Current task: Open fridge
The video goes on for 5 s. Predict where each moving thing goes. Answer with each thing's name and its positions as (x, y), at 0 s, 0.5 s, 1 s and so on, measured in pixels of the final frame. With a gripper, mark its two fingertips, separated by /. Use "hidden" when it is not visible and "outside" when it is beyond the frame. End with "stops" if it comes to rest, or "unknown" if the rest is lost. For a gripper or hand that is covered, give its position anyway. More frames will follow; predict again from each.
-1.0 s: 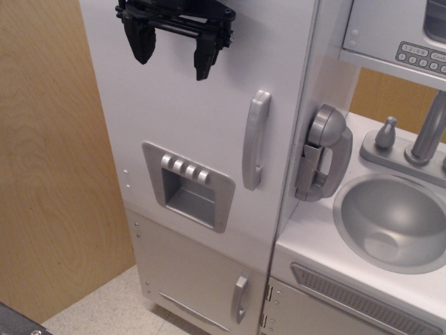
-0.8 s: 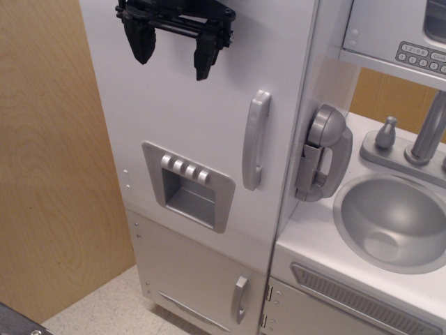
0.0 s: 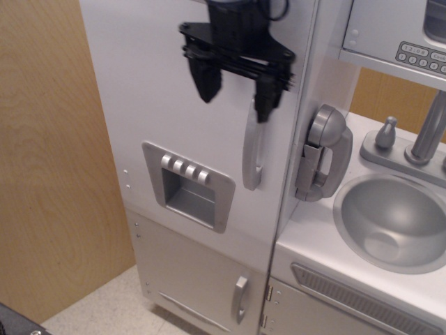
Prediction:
white upper fridge door: (199, 119) (199, 119) (199, 119) (196, 121) (181, 131) (163, 140) (167, 138) (169, 137) (169, 137) (160, 141) (121, 157)
black robot gripper: (207, 103)/(262, 122) (235, 113)/(292, 133) (241, 125)/(286, 140) (235, 134)/(259, 142) (197, 155)/(215, 164) (118, 153)/(168, 177) (171, 189)/(228, 228) (248, 208)/(308, 247) (293, 167)/(355, 197) (245, 179)/(304, 215) (163, 180)/(215, 216)

